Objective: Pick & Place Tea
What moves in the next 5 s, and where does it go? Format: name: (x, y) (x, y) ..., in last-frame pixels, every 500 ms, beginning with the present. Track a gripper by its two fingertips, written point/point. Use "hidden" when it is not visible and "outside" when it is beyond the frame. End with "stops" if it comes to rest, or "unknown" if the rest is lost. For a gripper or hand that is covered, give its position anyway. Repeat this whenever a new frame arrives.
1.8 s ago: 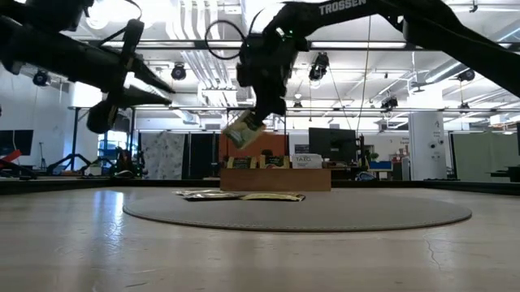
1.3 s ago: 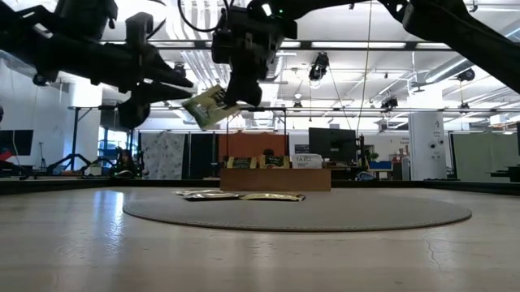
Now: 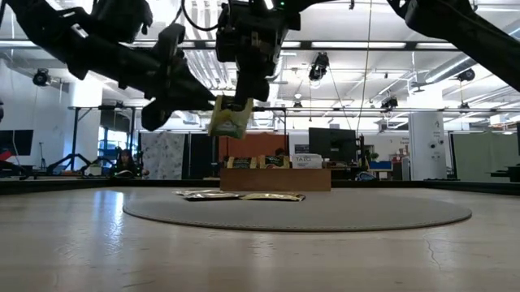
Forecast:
green tea packet: (230, 117) (235, 126) (241, 136) (243, 148) (243, 160) (242, 165) (242, 170) stops
robot's left gripper: (213, 106)/(216, 99) (211, 104)/(214, 97) (207, 96)/(210, 89) (207, 97)/(210, 89) (207, 97)/(210, 90) (207, 98)/(210, 91) (207, 98)/(210, 91) (207, 98)/(210, 91) (207, 93)/(209, 85) (188, 112)/(190, 103) (174, 144)/(176, 141)
robot's right gripper: (237, 101)/(237, 101) (240, 111)/(240, 111) (243, 123)/(243, 123) (244, 140)/(244, 140) (247, 154)/(247, 154) (245, 155)/(245, 155) (241, 155)/(242, 154) (238, 135)/(241, 135) (254, 111)/(256, 113) (239, 109)/(241, 113) (211, 147)/(219, 152)

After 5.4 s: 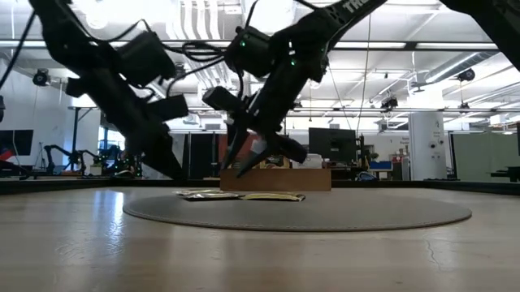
green tea packet: (200, 193) (207, 193) (212, 190) (211, 187) (207, 171) (197, 132) (194, 110) (198, 115) stops
green tea packet: (214, 196) (222, 196) (233, 196) (240, 197) stops
gold foil tea packet: (272, 197) (281, 197) (292, 197) (300, 196) stops
round grey mat: (297, 211) (312, 211) (326, 210) (334, 208) stops
robot's left gripper: (183, 180)/(184, 181) (199, 196)/(200, 197) (198, 196)/(199, 196) (203, 193)/(205, 193) (204, 172)/(206, 171) (184, 99)/(186, 102) (178, 96)/(182, 100) (173, 111)/(176, 113) (179, 109)/(182, 112) (186, 103)/(188, 106) (189, 100)/(191, 104)
robot's right gripper: (223, 169)/(234, 175) (232, 188)/(242, 194) (232, 189)/(242, 195) (217, 178)/(224, 184) (217, 175)/(217, 175) (201, 111)/(201, 111) (198, 101)/(198, 101) (203, 108)/(203, 108) (205, 110)/(205, 110) (204, 107)/(204, 107) (202, 106)/(202, 106)

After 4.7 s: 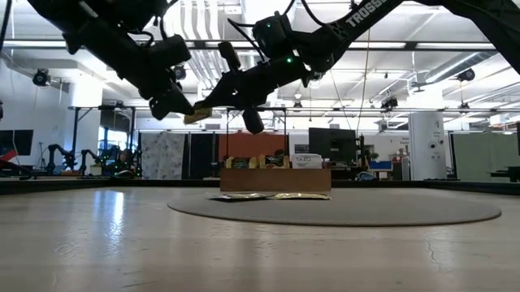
green tea packet: (198, 114) (198, 111) (196, 110) (196, 112) (197, 118) (214, 125) (240, 137) (244, 152) (240, 155) (236, 162) (232, 168)
robot's left gripper: (190, 107)/(192, 111) (188, 95)/(191, 99) (188, 102)/(190, 105) (188, 104)/(188, 104) (185, 107)/(185, 107) (202, 115)/(202, 115) (233, 136)/(233, 136) (232, 145)/(232, 145) (231, 155)/(231, 155) (221, 166)/(221, 167) (215, 152)/(216, 153)
robot's right gripper: (202, 104)/(202, 104) (202, 106)/(202, 106) (200, 100)/(200, 100) (200, 101)/(200, 101) (197, 88)/(202, 101) (258, 76)/(270, 87) (286, 78)/(297, 85) (293, 83)/(303, 89) stops

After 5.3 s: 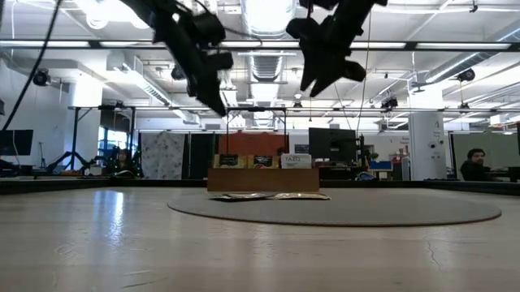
robot's left gripper: (221, 117)/(222, 116) (206, 120)/(205, 113) (182, 163)/(183, 159) (195, 188)/(198, 182) (213, 198)/(217, 192) (201, 195)/(207, 190) (213, 187)/(219, 181) (207, 190)/(213, 184) (210, 187)/(215, 180) (220, 190)/(225, 183) (215, 192)/(219, 187)
robot's right gripper: (301, 90)/(309, 95) (300, 125)/(307, 132) (268, 169)/(274, 174) (262, 189)/(267, 191) (256, 192)/(260, 194) (257, 193)/(261, 195) (253, 193)/(257, 195) (252, 196)/(257, 199) (240, 190)/(244, 192) stops

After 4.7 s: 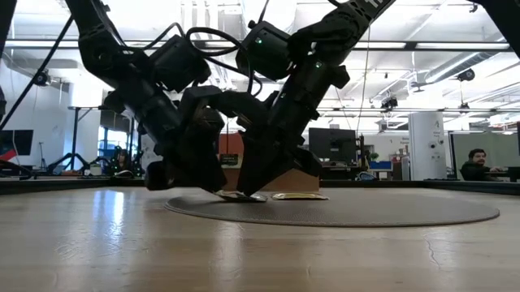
green tea packet: (240, 196) (243, 197) (248, 198) (249, 198) (249, 198) (246, 195) (233, 186) (226, 166) (208, 101) (208, 60) (217, 47)
gold foil tea packet: (300, 196) (300, 196) (303, 197) (305, 197) (305, 197) (301, 197) (290, 197) (285, 197) stops
round grey mat: (331, 208) (331, 208) (337, 209) (339, 209) (339, 209) (334, 209) (315, 209) (310, 209) stops
robot's left gripper: (219, 193)/(223, 187) (209, 190)/(212, 185) (210, 193)/(214, 188) (217, 190)/(221, 185) (217, 190)/(221, 184) (215, 194)/(220, 188) (221, 191)/(226, 185) (217, 184)/(218, 184) (181, 104)/(181, 104) (194, 62)/(194, 62) (205, 50)/(205, 50)
robot's right gripper: (240, 190)/(245, 193) (245, 169)/(249, 172) (263, 189)/(267, 191) (265, 189)/(269, 191) (294, 180)/(296, 182) (277, 209)/(279, 210) (257, 203)/(260, 205) (247, 182)/(250, 184) (259, 70)/(262, 74) (230, 28)/(234, 37) (231, 29)/(238, 42)

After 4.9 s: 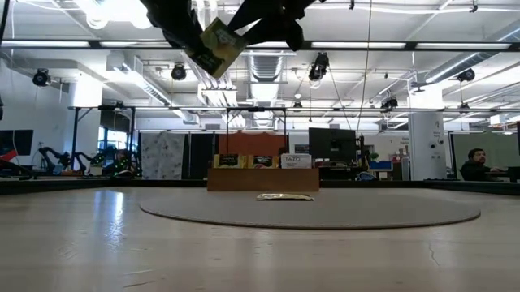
green tea packet: (216, 48) (220, 44) (224, 39) (227, 36) hidden hidden hidden hidden (229, 7) (224, 16) (231, 39)
robot's left gripper: (202, 52)/(202, 52) (215, 43)/(215, 43) (216, 50)/(216, 49) (193, 34)/(197, 27) outside (205, 6)/outside (212, 4)/outside (213, 0)/outside (213, 1)/(213, 0) (205, 4)/(205, 4) (218, 47)/(218, 47)
robot's right gripper: (231, 28)/(238, 42) (231, 37)/(233, 43) (231, 42)/(231, 43) (228, 32)/(228, 32) outside outside outside outside outside outside/(214, 14) (249, 19)/(259, 33)

